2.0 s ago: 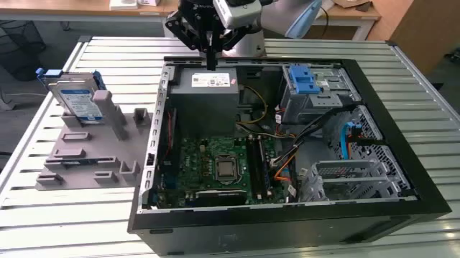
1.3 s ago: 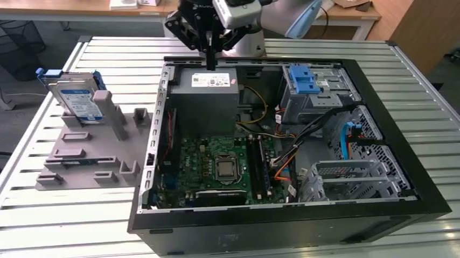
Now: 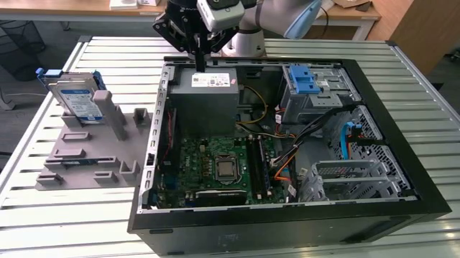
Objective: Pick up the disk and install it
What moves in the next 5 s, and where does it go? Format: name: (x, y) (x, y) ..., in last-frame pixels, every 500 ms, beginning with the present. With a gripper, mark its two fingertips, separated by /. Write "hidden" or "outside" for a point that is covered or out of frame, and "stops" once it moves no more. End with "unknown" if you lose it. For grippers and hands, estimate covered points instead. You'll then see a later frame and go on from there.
black robot gripper: (199, 70)/(203, 70) (198, 71)/(202, 71) (197, 71)/(201, 71) (194, 71)/(197, 71) (191, 71)/(194, 71) (188, 71)/(192, 71) (186, 72)/(190, 72) (185, 72)/(188, 72) stops

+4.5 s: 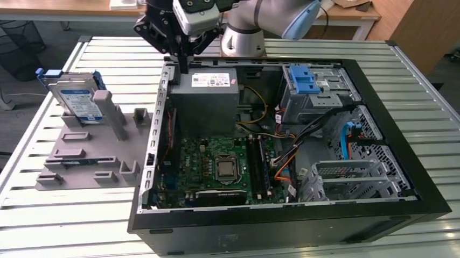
black robot gripper: (183, 72)/(186, 72) (182, 73)/(185, 73) (181, 73)/(184, 73) (180, 73)/(183, 73) (178, 73)/(182, 73) (177, 74)/(181, 74) (176, 74)/(179, 74) (174, 74)/(178, 74) stops

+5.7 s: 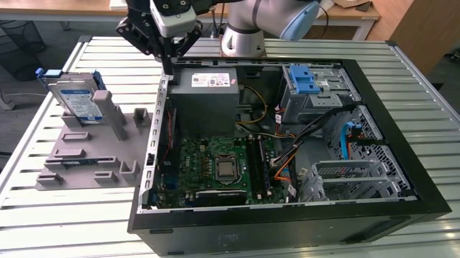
black robot gripper: (167, 74)/(171, 74) (166, 73)/(169, 73) (164, 72)/(168, 72) (162, 72)/(166, 72) (161, 72)/(164, 72) (159, 72)/(163, 72) (157, 72)/(161, 72) (155, 72)/(159, 72) (153, 72)/(156, 72) (151, 72)/(154, 72) (149, 72)/(152, 72)

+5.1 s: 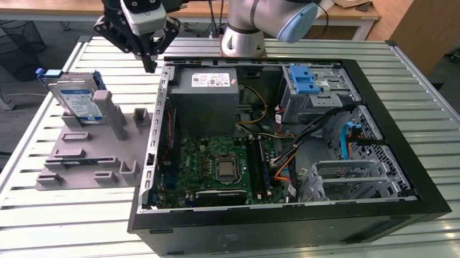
black robot gripper: (148, 72)/(152, 72) (146, 72)/(150, 72) (145, 72)/(148, 72) (143, 72)/(147, 72) (142, 72)/(145, 72) (141, 72)/(144, 72) (140, 72)/(144, 72) (139, 72)/(143, 72) (135, 70)/(139, 70) (132, 69)/(136, 69) (131, 69)/(135, 69)

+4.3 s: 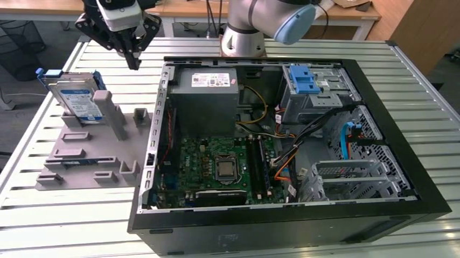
black robot gripper: (132, 69)/(136, 69) (132, 69)/(135, 69) (131, 68)/(134, 68) (130, 68)/(134, 68) (129, 68)/(133, 68) (126, 67)/(130, 67) (123, 67)/(127, 67) (121, 66)/(125, 66) stops

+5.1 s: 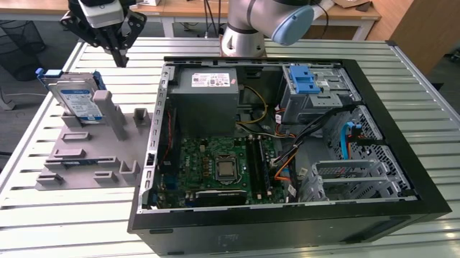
black robot gripper: (119, 66)/(123, 66) (117, 66)/(121, 66) (115, 65)/(118, 65) (112, 65)/(116, 65) (111, 65)/(115, 65) (111, 65)/(114, 65) (110, 65)/(114, 65) (108, 64)/(111, 64) (105, 64)/(109, 64) (103, 63)/(106, 63) (99, 62)/(102, 62)

